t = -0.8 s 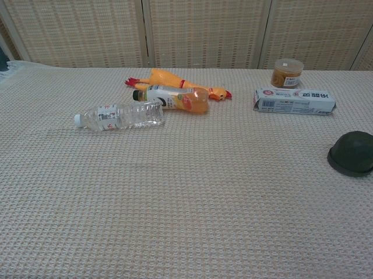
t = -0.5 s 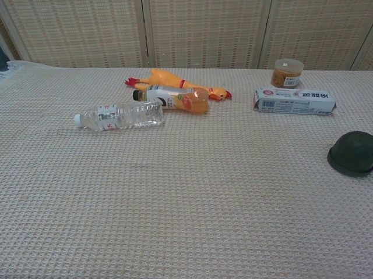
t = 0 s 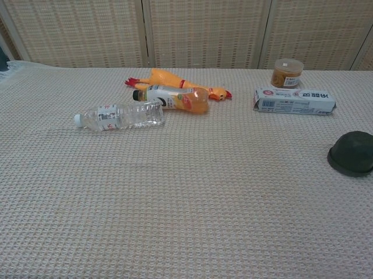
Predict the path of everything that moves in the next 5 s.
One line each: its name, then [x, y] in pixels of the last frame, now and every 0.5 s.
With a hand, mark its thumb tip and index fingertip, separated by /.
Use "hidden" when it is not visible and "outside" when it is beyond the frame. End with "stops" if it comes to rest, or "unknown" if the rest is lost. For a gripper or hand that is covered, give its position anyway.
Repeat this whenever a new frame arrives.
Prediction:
black dice cup cover: [354, 151] [354, 151] [354, 151] [354, 151] [354, 151] [348, 132] [340, 96] [366, 103] [356, 84] [349, 82] [353, 127]
black dice cup tray: [351, 160] [351, 160] [351, 160] [351, 160] [351, 159] [344, 141] [331, 106] [361, 112] [347, 95] [340, 93] [348, 137]
right robot hand: outside outside [360, 134]/[327, 118] [367, 162]/[327, 130] [359, 170]/[331, 139] [349, 154]/[326, 122] [334, 122]/[316, 86] [364, 128]/[348, 93] [351, 110]/[337, 72] [343, 109]/[327, 71] [355, 151]/[331, 118]

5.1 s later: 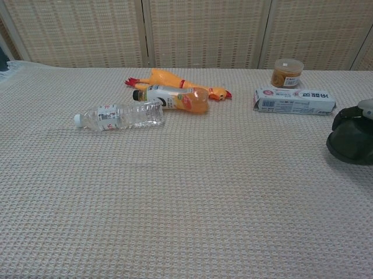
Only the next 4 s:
black dice cup cover: [354, 138] [352, 146] [353, 151] [353, 151] [351, 150] [351, 150] [353, 149] [359, 134] hidden
black dice cup tray: [350, 148] [349, 155] [350, 161] stops
right robot hand: [358, 161]/[333, 130] [357, 168]/[331, 138] [357, 173]/[332, 144] [359, 173]/[332, 134] [368, 166]/[334, 117] [368, 168]/[342, 132] [372, 160]/[346, 129] [372, 142]/[356, 112] outside

